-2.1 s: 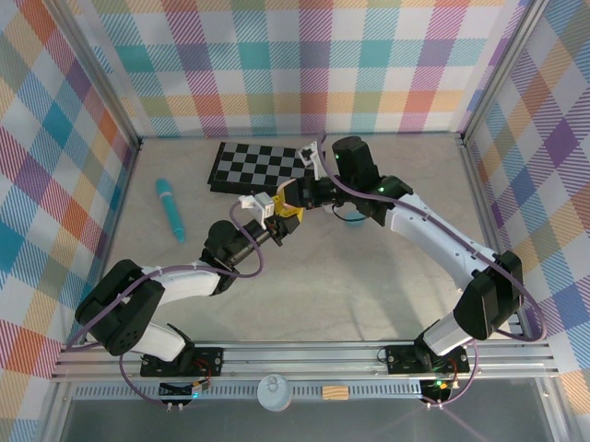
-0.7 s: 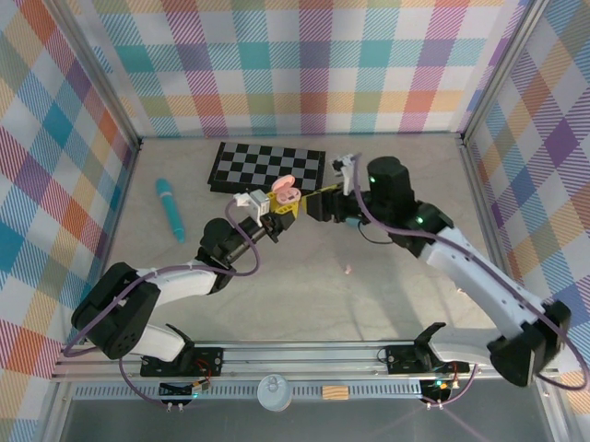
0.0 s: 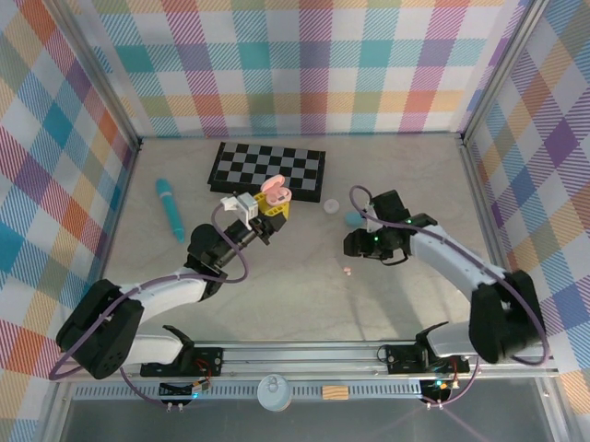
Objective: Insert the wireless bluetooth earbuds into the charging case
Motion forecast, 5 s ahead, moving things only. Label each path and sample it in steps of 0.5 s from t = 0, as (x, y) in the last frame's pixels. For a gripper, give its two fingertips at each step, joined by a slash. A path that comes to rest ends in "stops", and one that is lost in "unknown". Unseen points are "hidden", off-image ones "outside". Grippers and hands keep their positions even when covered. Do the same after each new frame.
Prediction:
pink charging case: (277, 192) (277, 194) (277, 194) (277, 195) (279, 196) (292, 203) (296, 204) stops
pink earbud: (348, 270) (348, 270) (347, 271) (346, 273) (347, 273) (328, 229) (305, 213) hidden hidden hidden (301, 207)
robot's left gripper: (277, 193)/(285, 201) (278, 196)/(286, 205) (278, 197)/(286, 205) (278, 197)/(286, 206) (280, 198)/(287, 207) (291, 206)/(299, 215) (297, 204)/(305, 214) stops
robot's right gripper: (346, 250)/(361, 252) (336, 259)/(348, 261) (338, 266)/(348, 268) (341, 271)/(347, 272) (344, 269)/(348, 270) (331, 220)/(335, 220) (301, 209)/(305, 208) (298, 202)/(301, 201) (293, 206)/(297, 205) (290, 207)/(299, 204) (296, 191)/(312, 187)

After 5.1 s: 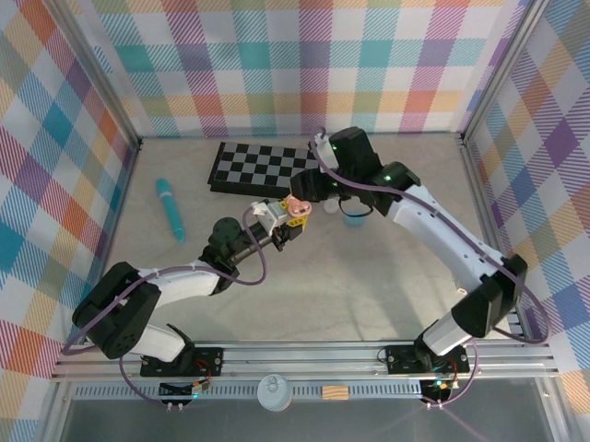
pink charging case: (298, 203) (297, 207) (296, 201) (300, 205) (312, 221) (323, 235) (327, 239) (331, 232) stops
robot's left gripper: (299, 205)/(306, 215) (298, 204)/(305, 213) (298, 195)/(306, 205) (298, 195)/(306, 205) (287, 199)/(308, 229) (281, 232)/(298, 261) (280, 237)/(296, 266) (227, 208)/(259, 223) (189, 217)/(223, 218) (186, 221)/(218, 219) (189, 213)/(219, 211)
robot's right gripper: (293, 187)/(310, 183) (300, 197)/(319, 195) (297, 200)/(306, 208) (294, 198)/(296, 201) (305, 200)/(309, 202) (318, 233)/(324, 236) (321, 237)/(331, 242) (350, 207)/(377, 214) (385, 209)/(416, 212) (392, 212)/(423, 214) (387, 216)/(416, 216)

